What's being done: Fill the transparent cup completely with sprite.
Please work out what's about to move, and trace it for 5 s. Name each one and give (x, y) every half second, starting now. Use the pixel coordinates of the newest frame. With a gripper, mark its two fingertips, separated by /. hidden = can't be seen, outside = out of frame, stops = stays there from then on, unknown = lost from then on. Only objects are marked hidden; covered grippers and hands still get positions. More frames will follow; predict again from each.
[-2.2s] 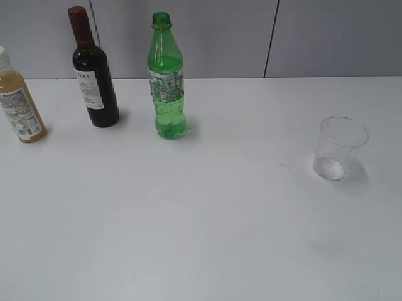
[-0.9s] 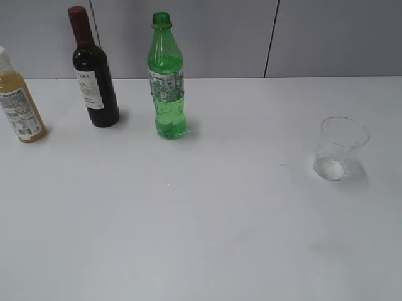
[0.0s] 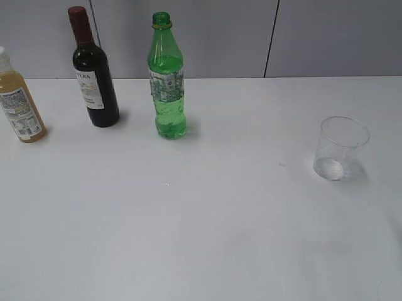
transparent plastic cup: (338, 149) (338, 149) (338, 149) (338, 149) (338, 149) (338, 148) (338, 147) (335, 144) (305, 150) (251, 158) (216, 149)
robot's right gripper: outside (371, 140)/outside (348, 149)/(389, 144) (333, 168)/(374, 164) (320, 163)/(358, 161) (312, 162)/(349, 160) (309, 150)/(344, 149) (310, 147)/(339, 146) (283, 148)/(308, 139) (230, 186)/(240, 161) (192, 172)/(200, 146)

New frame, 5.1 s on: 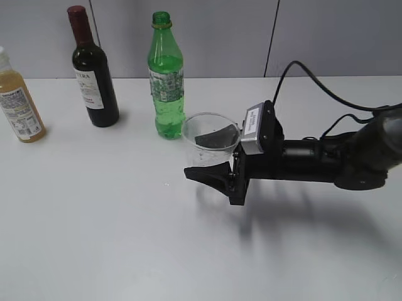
transparent plastic cup: (210, 148) (190, 158) (174, 167) (174, 172) stops
robot's right gripper: (185, 173)/(192, 147) (156, 180)/(163, 154) (154, 191)/(158, 165) (154, 202)/(160, 171) (168, 211)/(170, 179) (203, 207)/(207, 178) (248, 163)/(259, 137) (304, 107)/(333, 96) (361, 107)/(399, 103) (365, 98)/outside outside

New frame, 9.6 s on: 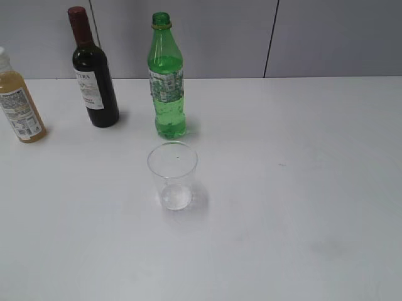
robot's left gripper: outside outside outside outside/(11, 117) outside/(12, 94) (21, 71)/(58, 79) (69, 82)/(96, 97) (105, 85)/(130, 103) (132, 80)/(155, 97) (152, 86)/(173, 103) (168, 85)/(189, 101)

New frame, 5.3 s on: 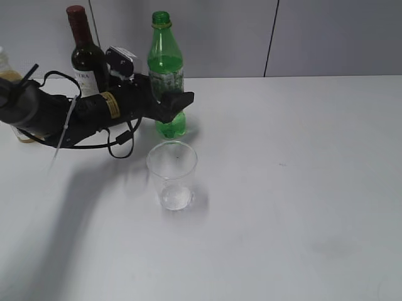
green Sprite bottle: (167, 80) (164, 77) (158, 80) (121, 69) (76, 80) (69, 94) (69, 111) (65, 113) (62, 114) (62, 112) (65, 110)
robot's left gripper: (173, 83)/(192, 97) (174, 85)/(188, 95) (167, 89)/(181, 98) (131, 76)/(150, 86) (75, 88)/(99, 103) (67, 94)/(91, 112) (61, 105)/(83, 128) (59, 102)/(77, 128) (55, 94)/(69, 120) (53, 85)/(66, 111) (61, 85)/(69, 111)

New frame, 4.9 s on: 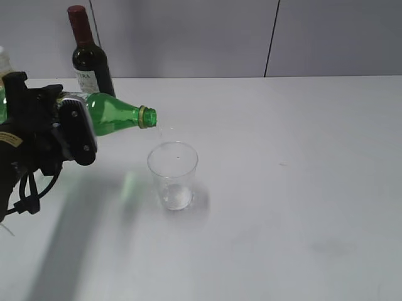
green Sprite bottle: (64, 110) (66, 109) (65, 108) (65, 108) (64, 107) (64, 104) (65, 102) (67, 100) (70, 90) (74, 71) (94, 47)
robot's left gripper: (59, 86)/(67, 113) (63, 83)/(69, 109) (62, 83)/(68, 109) (62, 82)/(66, 108) (62, 80)/(65, 106) (60, 76)/(63, 101) (62, 75)/(64, 101) (62, 77)/(75, 102) (68, 80)/(92, 100) (82, 79)/(106, 90) (107, 55)/(128, 64)

